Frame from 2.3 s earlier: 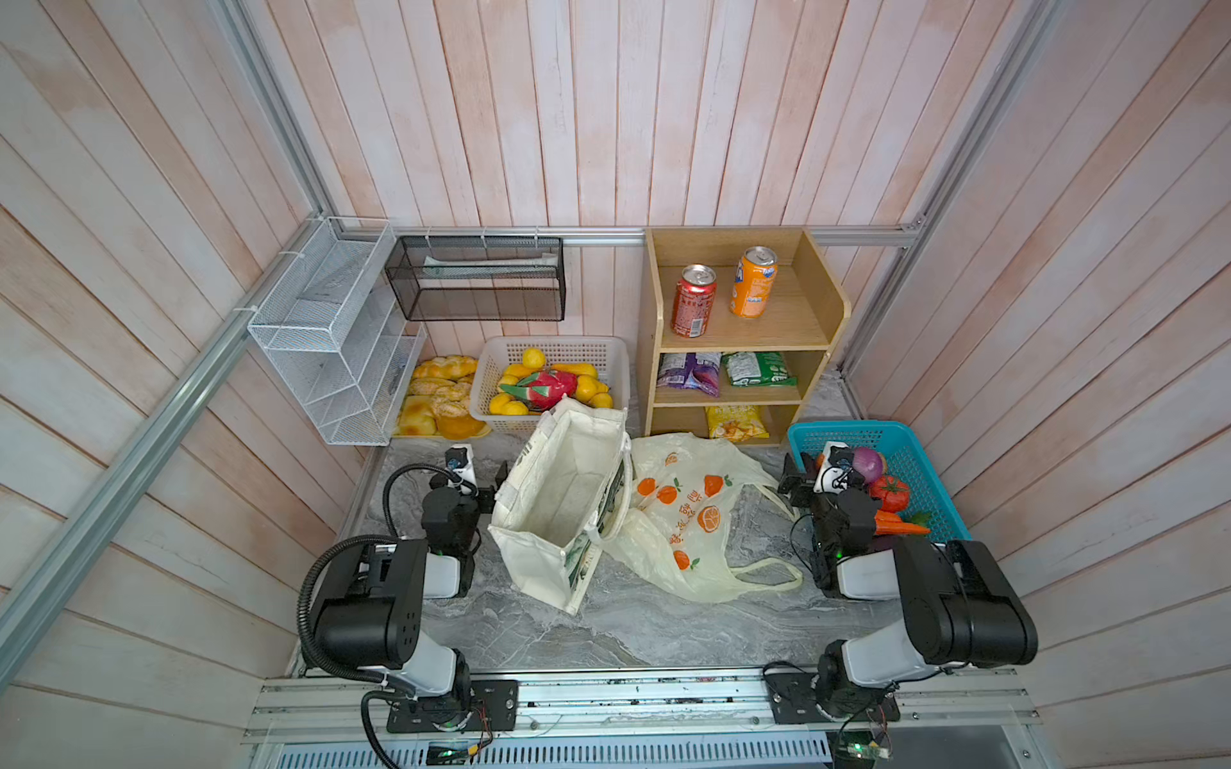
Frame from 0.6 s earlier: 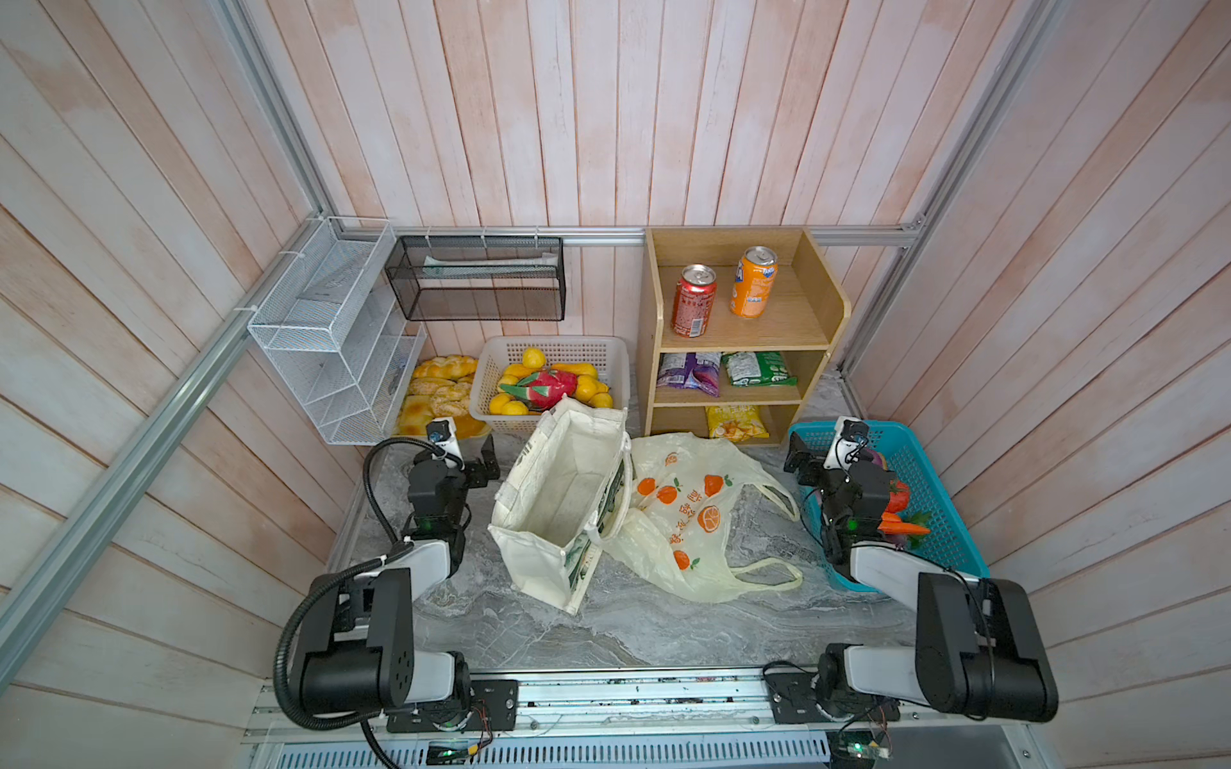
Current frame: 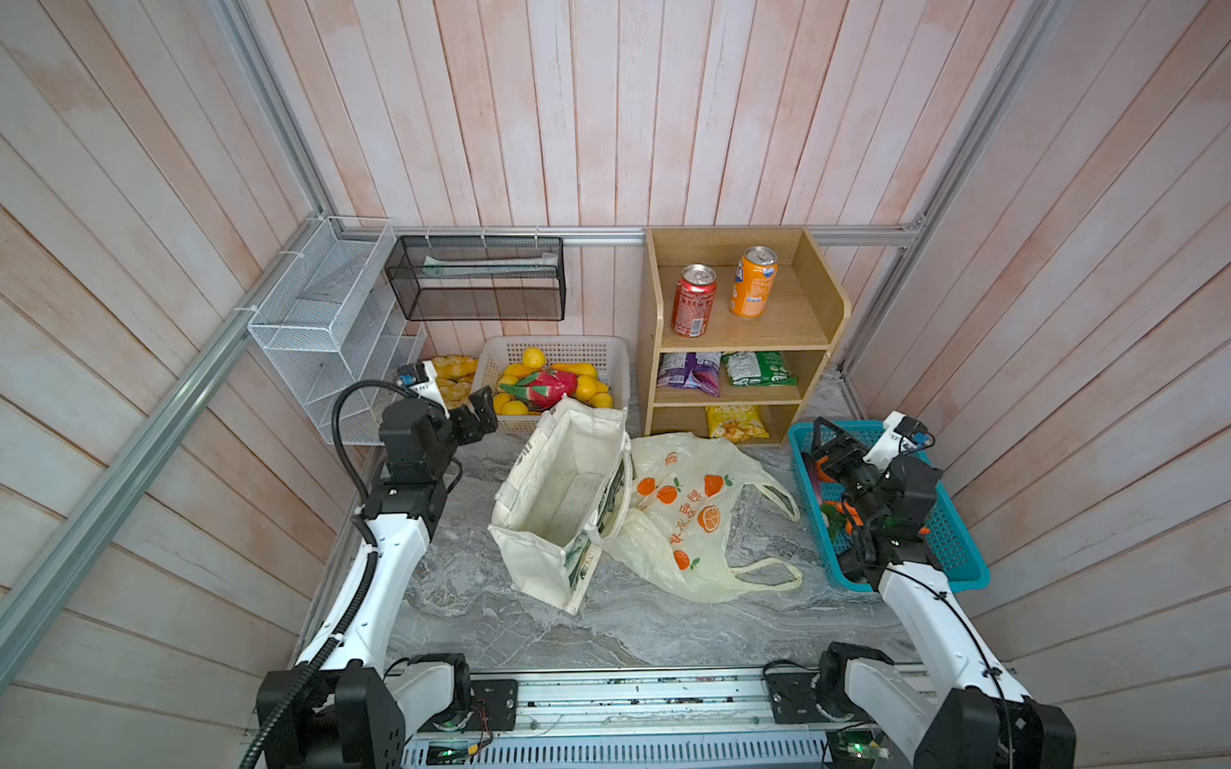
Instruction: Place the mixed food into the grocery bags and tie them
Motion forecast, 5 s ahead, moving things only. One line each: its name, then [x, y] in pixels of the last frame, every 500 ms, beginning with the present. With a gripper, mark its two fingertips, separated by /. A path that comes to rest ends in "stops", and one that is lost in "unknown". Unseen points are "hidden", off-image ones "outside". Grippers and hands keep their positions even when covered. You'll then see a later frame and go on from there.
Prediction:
white canvas tote bag: [562, 504] [562, 504] [563, 504] [581, 502] [597, 501] stops
orange-print plastic bag: [694, 517] [694, 517] [694, 517] [707, 515] [719, 513] stops
red soda can: [692, 302] [692, 302] [692, 302] [692, 302] [692, 302] [692, 302] [692, 302] [690, 301] [674, 334] [649, 391] [624, 448]
robot's left gripper: [444, 401]/[489, 390] [485, 414]/[533, 411] [503, 433]/[550, 434] [558, 449]/[558, 449] [564, 459]/[564, 459] stops
robot's right gripper: [817, 420]/[840, 437] [638, 458]/[666, 455] [587, 481]/[617, 475] [630, 456]/[631, 456] [651, 429]/[678, 427] [709, 299]/[753, 296] [673, 285]/[717, 279] [670, 287]/[699, 281] [672, 291]/[704, 284] [672, 293]/[706, 284] [597, 429]/[623, 413]

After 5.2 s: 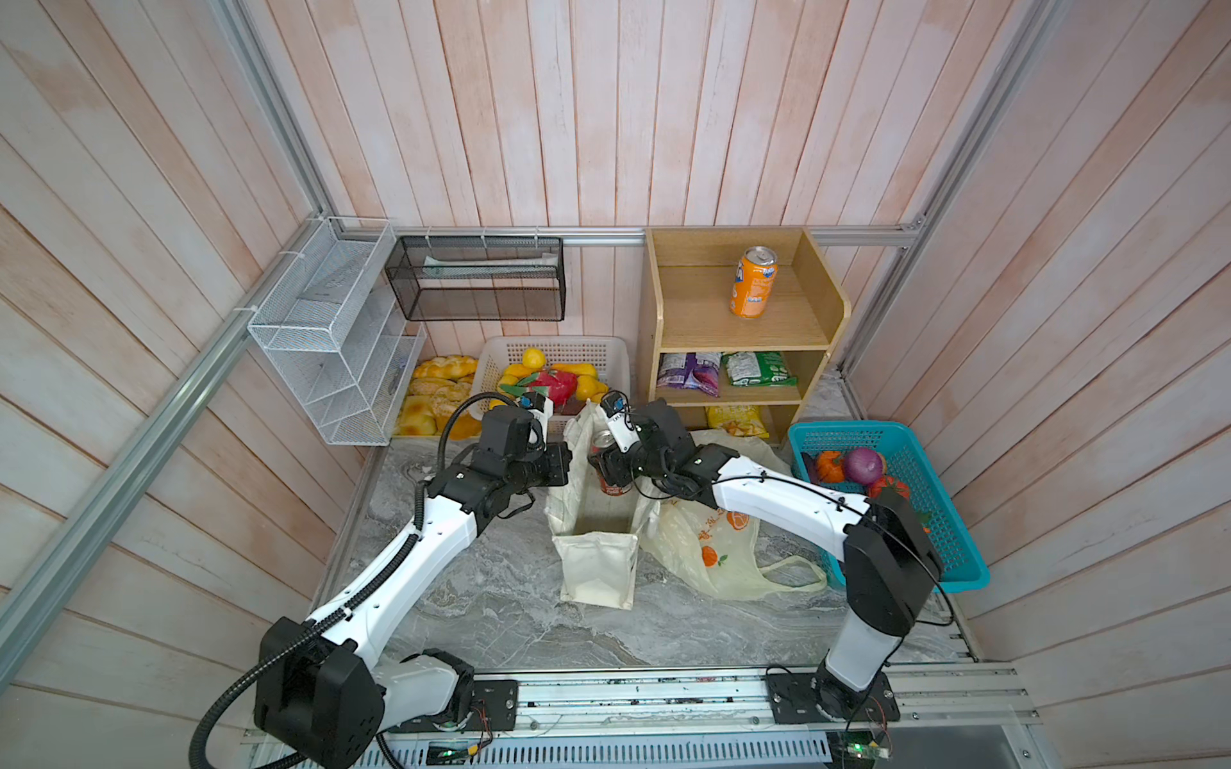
purple snack packet: [689, 371] [689, 371] [689, 371] [689, 371] [689, 371] [689, 371] [689, 371] [689, 371] [689, 371] [696, 378] [700, 396]
robot's right gripper: [589, 458]/[613, 442] [578, 462]/[601, 450] [572, 472]/[605, 455] [574, 456]/[602, 439] [692, 401]/[710, 403] [714, 396]/[727, 404] [705, 382]/[718, 394] [702, 378]/[716, 392] [705, 384]/[706, 386] [713, 393]/[713, 393] [721, 386]/[721, 386]

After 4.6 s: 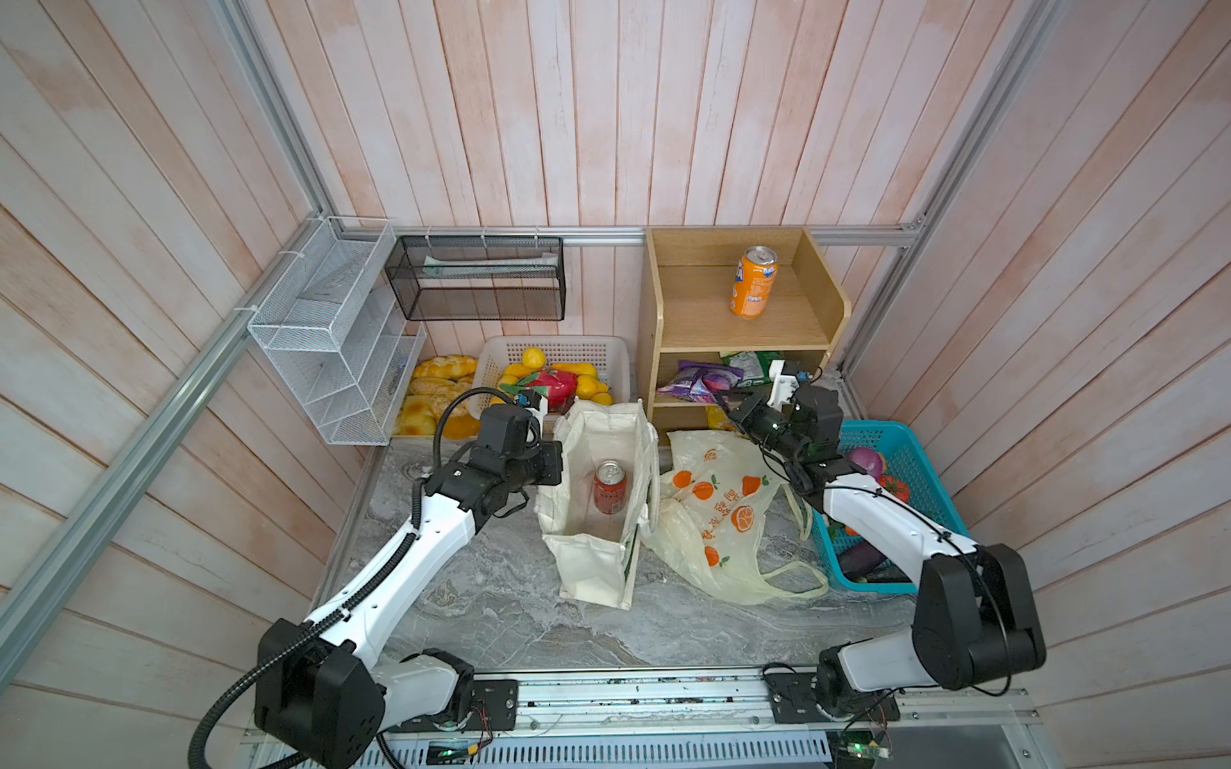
white canvas tote bag: [596, 502] [596, 502] [596, 502] [596, 502] [595, 503] [594, 504] [594, 504] [594, 504] [555, 500] [497, 493] [486, 491]
red soda can: [610, 486] [610, 486] [610, 486] [610, 486] hidden hidden hidden [608, 484] [568, 484] [511, 482] [502, 480]
purple snack packet: [698, 381] [700, 400] [619, 435] [608, 500] hidden hidden [601, 518] [602, 519] [563, 520] [505, 519] [494, 515]
robot's left gripper: [558, 454]/[558, 454] [559, 453]/[559, 453] [559, 452]/[559, 452] [557, 451]/[557, 451] [557, 450]/[557, 450] [557, 450]/[557, 450] [556, 449]/[557, 449] [556, 449]/[556, 449] [506, 439]/[506, 439] [451, 436]/[451, 436] [422, 435]/[456, 423]
robot's right gripper: [717, 393]/[717, 393] [711, 381]/[712, 381] [631, 413]/[631, 413] [613, 495]/[613, 495] [592, 510]/[593, 510] [575, 528]/[598, 510] [607, 461]/[634, 443] [639, 478]/[669, 476] [590, 470]/[591, 470] [518, 468]/[519, 468] [507, 464]/[531, 459]

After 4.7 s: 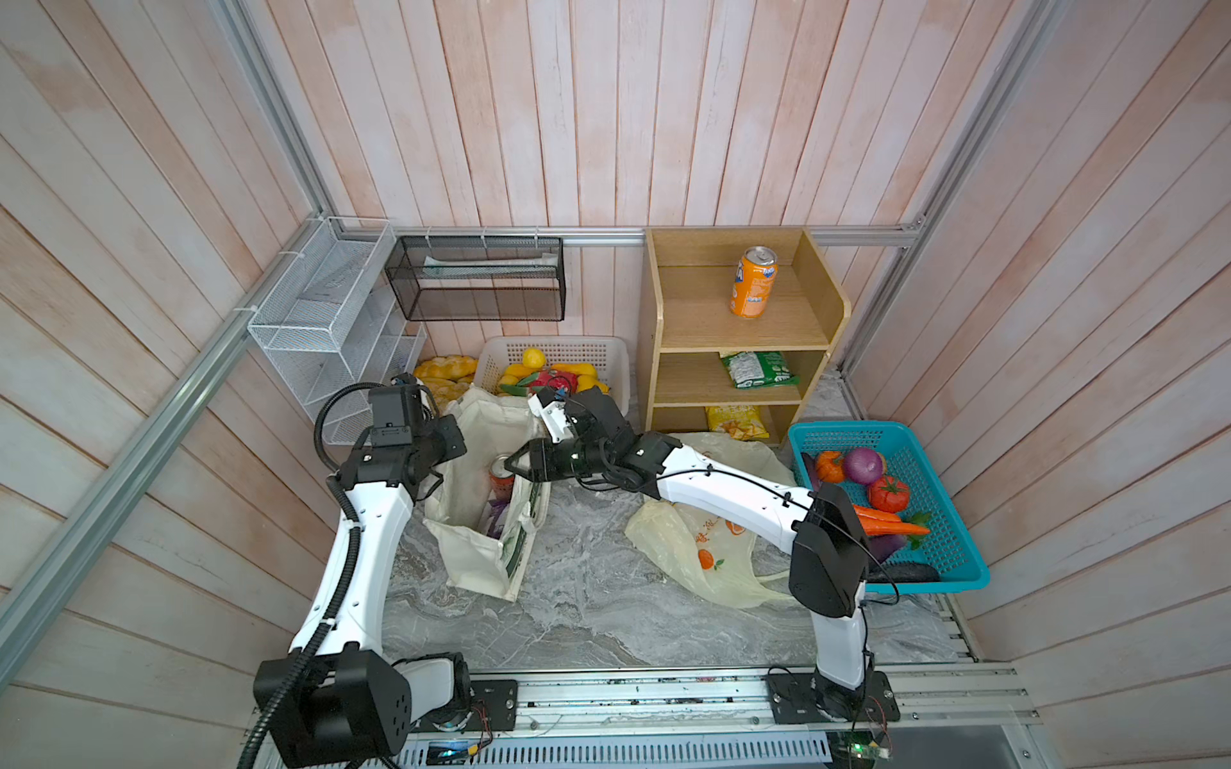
orange-print plastic bag: [717, 521] [717, 521] [717, 521] [716, 521] [708, 519] [682, 515] [669, 515] [666, 514] [663, 511] [661, 504] [654, 493]
robot's left gripper: [447, 435]/[447, 435] [409, 431]/[455, 414] [461, 410]/[507, 400] [584, 435]/[631, 441] [601, 468]/[646, 477] [625, 485]/[670, 500] [650, 512]/[693, 534] [650, 512]/[692, 533] [660, 506]/[684, 517] [660, 489]/[660, 489] [639, 472]/[639, 472]
robot's right gripper: [503, 466]/[518, 464] [532, 452]/[556, 446] [684, 449]/[707, 456] [749, 483]/[773, 502] [742, 501]/[744, 503] [700, 489]/[700, 489] [687, 479]/[687, 479] [682, 475]/[682, 475] [678, 475]/[678, 475] [683, 442]/[694, 456] [775, 452]/[784, 466]

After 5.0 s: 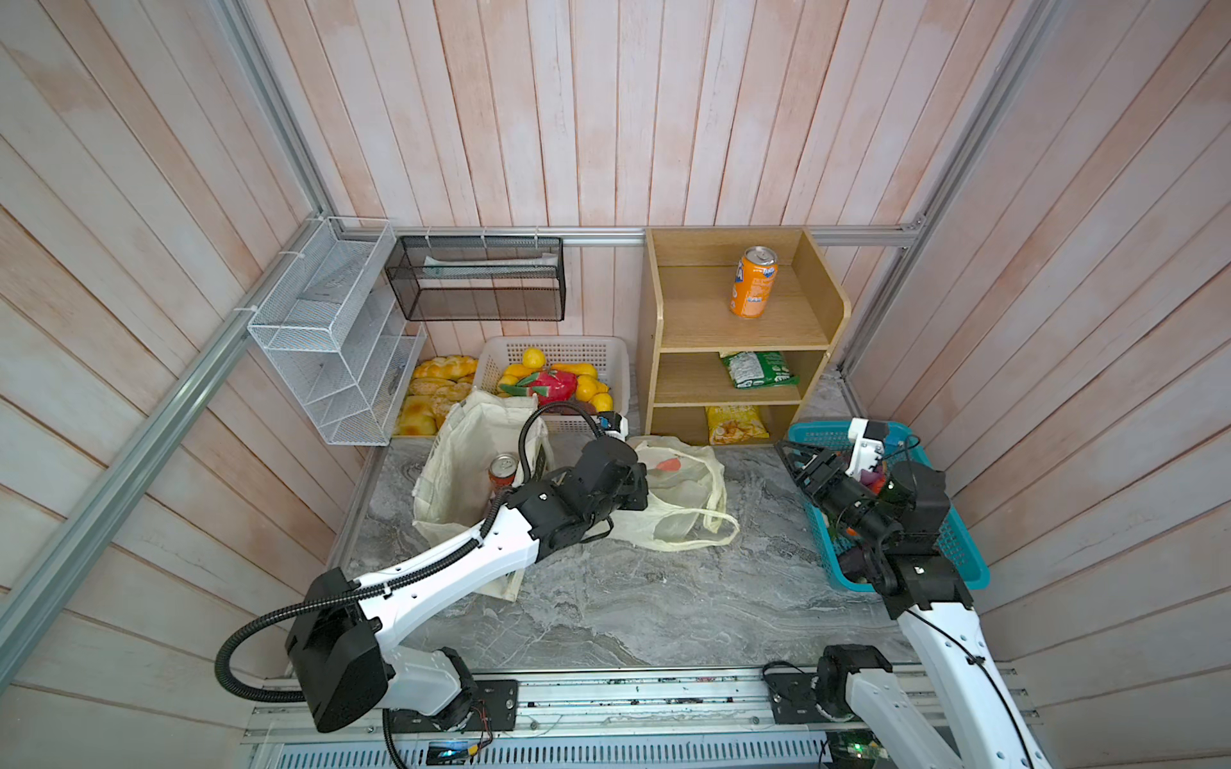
robot's left gripper: [639, 473]/[639, 473] [646, 464]/[646, 464] [649, 464]/[649, 464] [631, 484]/[631, 484] [618, 475]/[651, 482] [629, 456]/[667, 469] [647, 470]/[649, 470] [631, 463]/[631, 463] [633, 471]/[633, 471] [638, 474]/[638, 474] [645, 475]/[645, 475]
robot's right gripper: [777, 444]/[786, 457] [731, 520]/[741, 537] [681, 492]/[693, 505] [695, 493]/[695, 493] [688, 485]/[689, 485] [688, 488]/[689, 488] [690, 484]/[690, 484] [708, 506]/[708, 507] [724, 466]/[747, 474] [811, 445]/[845, 472] [862, 438]/[893, 476]

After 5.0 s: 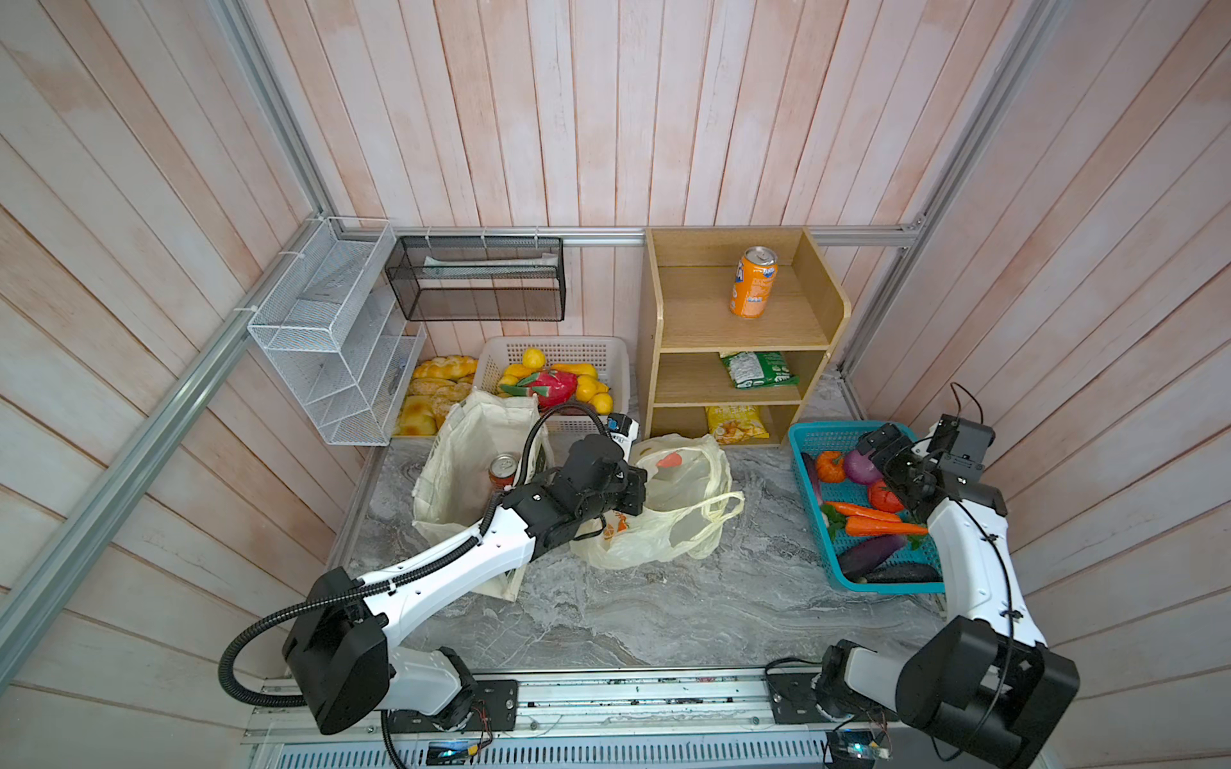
carrot with green top: [875, 525] [875, 525] [875, 525] [872, 523] [871, 519] [861, 514] [811, 509] [761, 504] [732, 516] [718, 540] [710, 554]
robot's right gripper: [862, 438]/[893, 476] [864, 465]/[889, 509] [875, 494]/[894, 535] [863, 502]/[877, 535] [854, 511]/[861, 530] [863, 496]/[867, 508] [841, 453]/[846, 463] [747, 488]/[753, 495] [711, 506]/[716, 510] [705, 539]/[710, 543] [693, 527]/[698, 529]

